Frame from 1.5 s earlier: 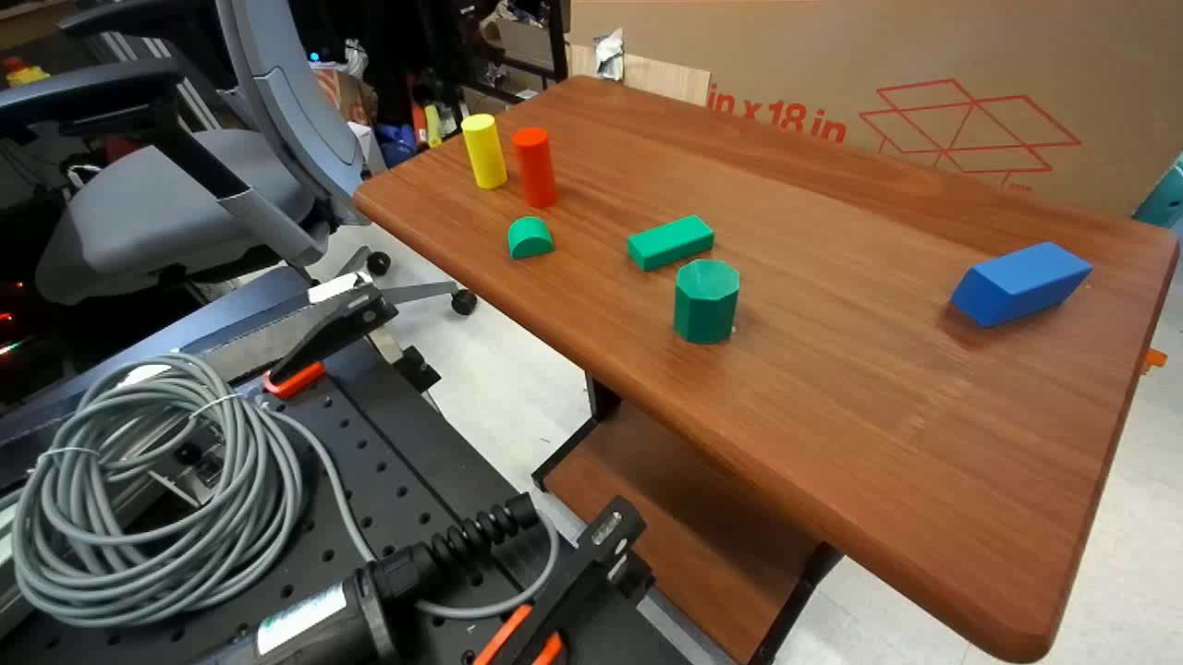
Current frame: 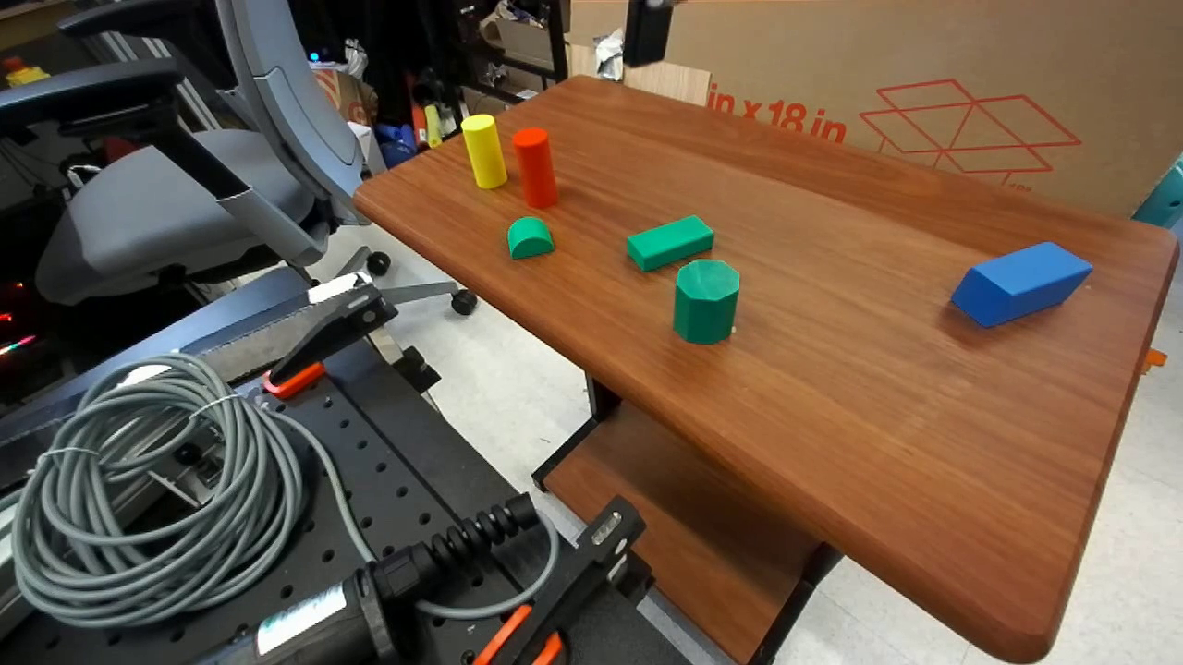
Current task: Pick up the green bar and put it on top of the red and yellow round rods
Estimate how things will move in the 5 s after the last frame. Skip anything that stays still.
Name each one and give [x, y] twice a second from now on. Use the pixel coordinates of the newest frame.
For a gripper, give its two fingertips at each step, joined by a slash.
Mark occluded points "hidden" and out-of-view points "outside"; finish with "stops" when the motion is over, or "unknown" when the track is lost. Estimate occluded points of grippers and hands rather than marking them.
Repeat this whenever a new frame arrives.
green rectangular bar: [669, 242] [669, 242] [669, 242] [669, 242] [669, 242] [669, 242] [669, 239] [669, 214] [607, 130] [537, 102] [500, 94]
gripper: [641, 66]/[544, 11] [656, 132]/[577, 72] [676, 173]/[606, 111] [690, 196]/[625, 134] [705, 206]/[640, 147] [725, 242]/[657, 189] [707, 258]/[670, 230] [699, 220]/[674, 204] [646, 117]/[612, 109] [560, 95]/[521, 98] [518, 82]/[478, 91]

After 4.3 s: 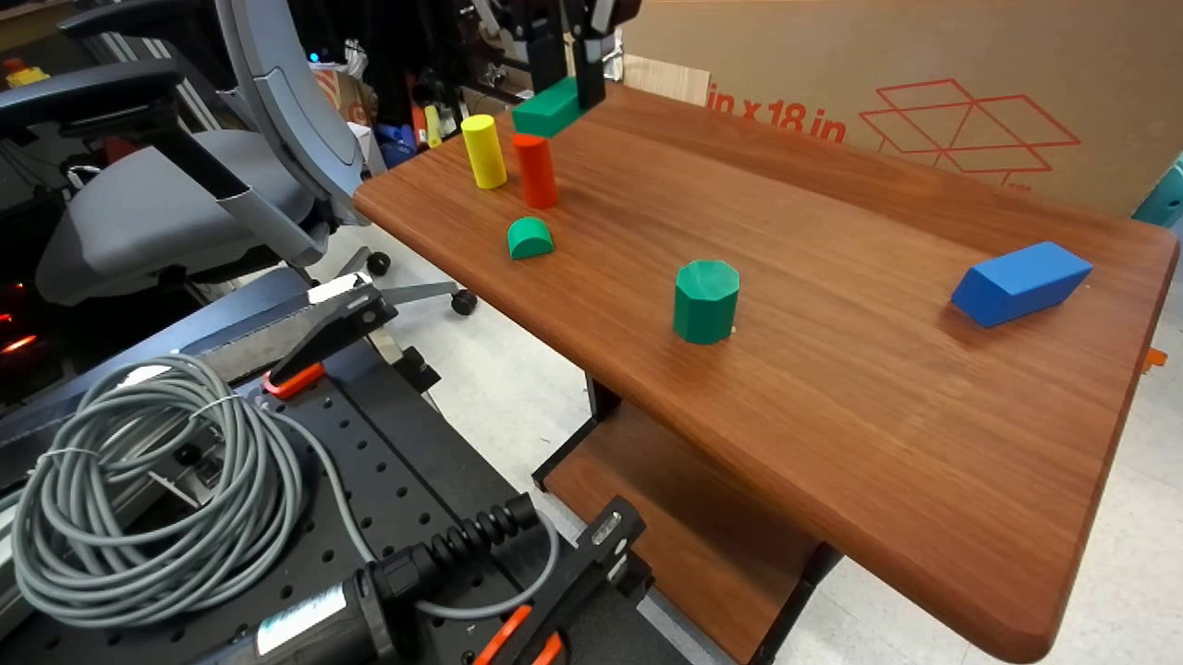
green rectangular bar: [555, 105] [517, 98] [493, 89] [505, 82] [513, 88] [502, 83] [503, 100] [505, 119] stops
gripper: [593, 103]/[556, 100] [531, 85]/[491, 92] [520, 81]/[480, 92] [511, 69]/[477, 83] [516, 84]/[493, 100] [494, 76]/[479, 91] [506, 80]/[486, 96] [509, 109]/[486, 123] [512, 113]/[478, 132] [515, 76]/[439, 112] outside

